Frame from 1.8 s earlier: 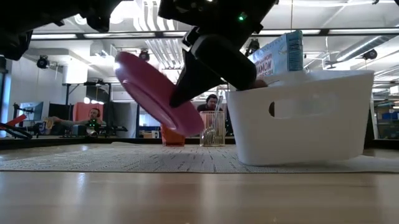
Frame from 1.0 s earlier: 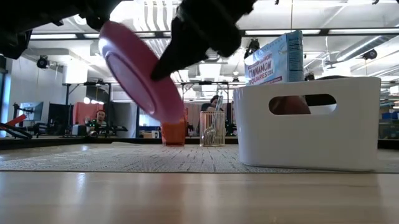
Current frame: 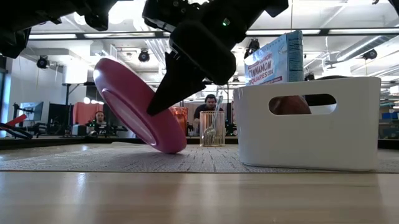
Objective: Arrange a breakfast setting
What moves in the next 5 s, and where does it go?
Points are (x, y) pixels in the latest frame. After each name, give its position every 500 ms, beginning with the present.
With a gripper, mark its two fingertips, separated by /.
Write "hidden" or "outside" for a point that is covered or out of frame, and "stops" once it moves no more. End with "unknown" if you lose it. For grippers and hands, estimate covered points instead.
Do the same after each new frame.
pink plate: (140, 106) (143, 114) (134, 131) (135, 141) (136, 147) stops
robot's right gripper: (154, 101)/(154, 101) (154, 103)/(154, 103) (154, 103)/(155, 103) (188, 74)/(189, 77) (326, 54)/(320, 62) outside outside outside outside outside outside

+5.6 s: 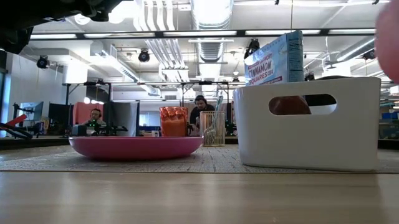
red bowl: (397, 42) (290, 47) (216, 71) (214, 108) (221, 122) (228, 124) (231, 126) (237, 127) (242, 128) stops
white plastic basket: (307, 124) (307, 124) (307, 124) (307, 124) (307, 124) (310, 124) (313, 124) (321, 123) (331, 122) (341, 122) (347, 122)
dark red apple: (290, 113) (290, 113) (290, 113) (290, 113) (290, 113) (292, 113) (294, 113) (300, 112) (310, 112) (322, 111) (329, 111)
robot's right gripper: outside (276, 37)/(276, 37) (209, 72)/(209, 72) (213, 111)/(213, 111) (221, 122)/(221, 122) (228, 122)/(228, 122) (231, 124)/(231, 124) (246, 125)/(246, 125) (264, 124)/(263, 124) (277, 93)/(277, 94) (310, 76)/(311, 75)

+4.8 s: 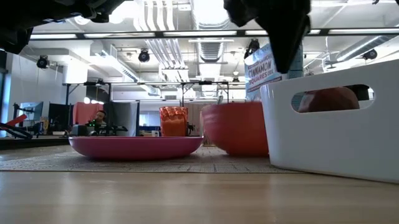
white plastic basket: (347, 122) (347, 122) (348, 106) (348, 107) (346, 123) (349, 124) (351, 124) (351, 124) (353, 125) stops
robot's right gripper: (286, 67)/(289, 68) (335, 89)/(335, 87) (338, 99)/(339, 98) (342, 110)/(343, 108) (338, 95)/(340, 94) (345, 105)/(347, 104) (345, 105)/(347, 104) (328, 97)/(327, 96) (335, 107)/(333, 105) (337, 107)/(336, 106) (348, 105)/(344, 104)

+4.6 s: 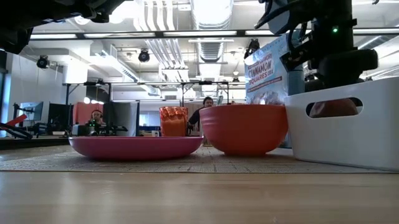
white plastic basket: (356, 125) (356, 125) (360, 122) (370, 123) (398, 105) hidden hidden hidden hidden hidden hidden
dark red apple: (334, 116) (334, 116) (338, 114) (348, 113) hidden hidden hidden hidden hidden hidden hidden
robot's right gripper: (340, 107)/(338, 105) (347, 106)/(344, 104) (368, 111)/(368, 111) outside outside outside outside outside outside outside outside

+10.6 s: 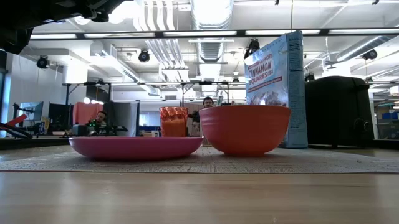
robot's right gripper: outside outside outside outside outside outside outside outside outside outside (322, 34)/(335, 40)

